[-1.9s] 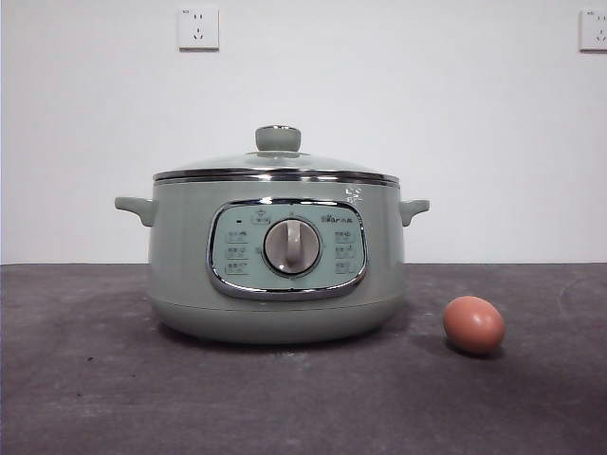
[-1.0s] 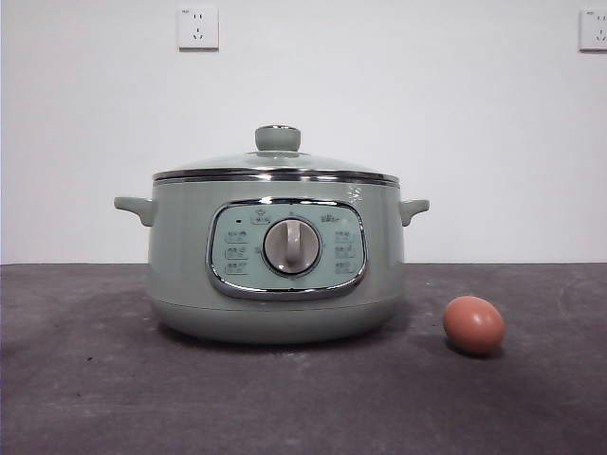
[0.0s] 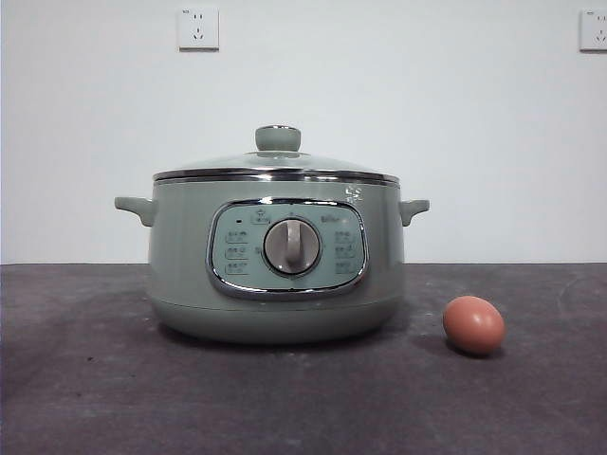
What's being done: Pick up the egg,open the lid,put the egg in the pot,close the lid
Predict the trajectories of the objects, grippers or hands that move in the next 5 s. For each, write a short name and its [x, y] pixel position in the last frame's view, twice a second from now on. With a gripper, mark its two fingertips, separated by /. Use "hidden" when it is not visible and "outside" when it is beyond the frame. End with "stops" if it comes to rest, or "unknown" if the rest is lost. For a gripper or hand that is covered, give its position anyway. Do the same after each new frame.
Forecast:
brown egg: [473, 325] [473, 325] [473, 325] [473, 325] [473, 325] [479, 325] [506, 288] [559, 105] [578, 40] [569, 32] [565, 33]
left gripper: outside outside outside outside outside outside outside [130, 34]/[185, 0] [240, 99]/[302, 71] [249, 152]/[311, 139] [260, 148]/[302, 143]
right gripper: outside outside outside [472, 206]/[565, 242] [441, 323]/[537, 326] [451, 329]/[504, 325] [477, 292]/[532, 285] [535, 101]/[588, 105] [555, 33]/[605, 41] [544, 24]/[604, 34] [541, 24]/[600, 35]

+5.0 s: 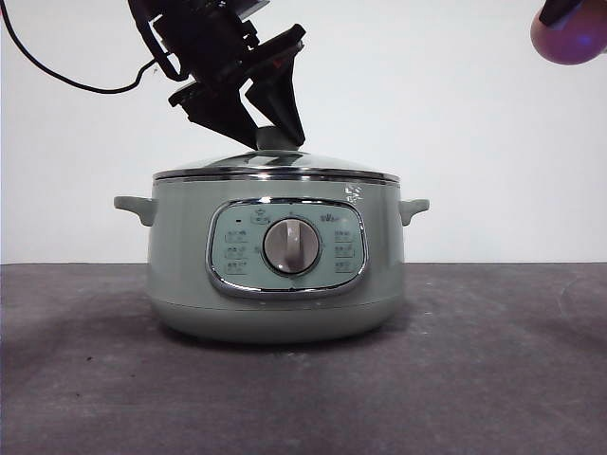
brown egg: [568, 32] [501, 46] [396, 85] hidden hidden hidden hidden hidden hidden hidden hidden
glass pot lid with knob: [276, 160] [229, 60] hidden hidden hidden hidden hidden hidden [159, 13] [262, 118] [273, 152]
left gripper: [260, 148]/[302, 143] outside outside outside outside outside outside outside outside [251, 100]/[296, 95] [258, 138]/[300, 133]
right gripper: [543, 24]/[603, 34] [477, 37]/[531, 53] [375, 77]/[418, 94] [287, 168]/[326, 174] [260, 230]/[300, 234] [257, 243]/[300, 246] [250, 226]/[318, 235] [333, 78]/[400, 86] outside outside outside

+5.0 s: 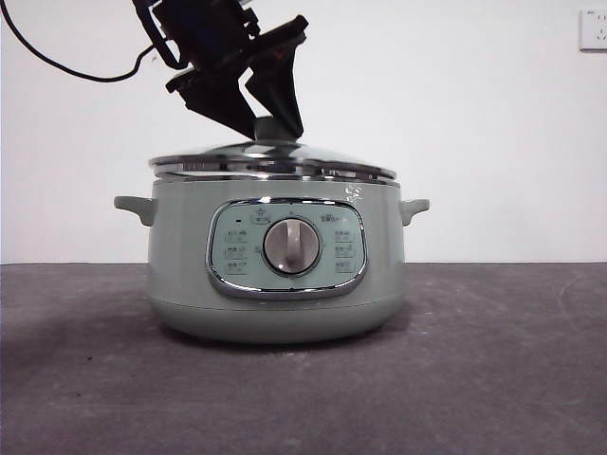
left gripper: [258, 139]/[301, 135] [260, 144]/[303, 140] [244, 113]/[303, 97] outside outside outside outside outside outside outside outside

